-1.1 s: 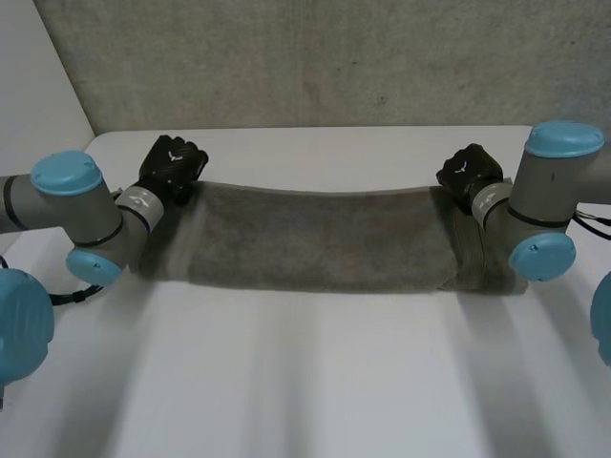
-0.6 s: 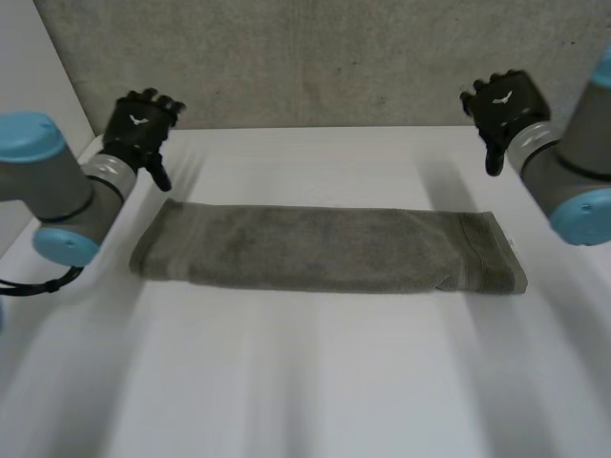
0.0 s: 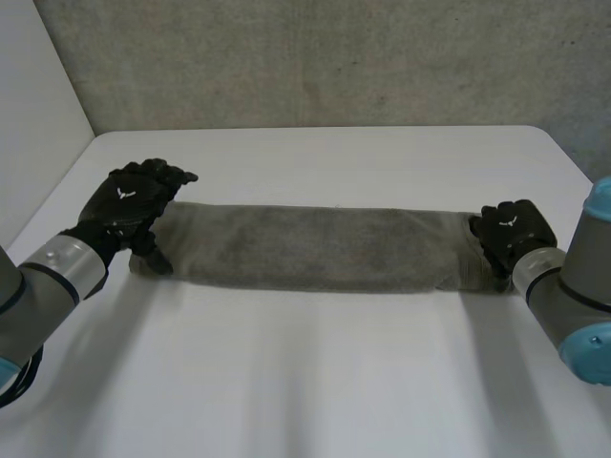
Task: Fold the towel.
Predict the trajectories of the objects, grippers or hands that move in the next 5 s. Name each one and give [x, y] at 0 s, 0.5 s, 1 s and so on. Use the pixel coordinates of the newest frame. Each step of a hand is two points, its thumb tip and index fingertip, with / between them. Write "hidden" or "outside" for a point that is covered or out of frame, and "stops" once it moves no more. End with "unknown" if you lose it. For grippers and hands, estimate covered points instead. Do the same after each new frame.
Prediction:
grey towel: [327, 249] [366, 255] [400, 266] [367, 269] [367, 269] [367, 269] [363, 269] [358, 269] [353, 269] [349, 272] [347, 274]
left black-gloved robot hand: [169, 271]/[196, 177] [172, 282]/[199, 188] [172, 281]/[198, 186] [183, 276]/[211, 179] [223, 267]/[255, 170] [313, 280]/[345, 198] [310, 275]/[335, 192] [284, 265]/[300, 179] [258, 255]/[265, 165] [290, 243]/[296, 153] [309, 237]/[315, 146]
right black-gloved robot hand: [496, 271]/[473, 223] [493, 268]/[479, 242] outside [325, 241]/[305, 201] [397, 236]/[349, 157] [440, 291]/[415, 244] [424, 281]/[405, 245] [394, 254]/[375, 223] [364, 227]/[346, 202] [391, 257]/[364, 194] [408, 275]/[375, 189]

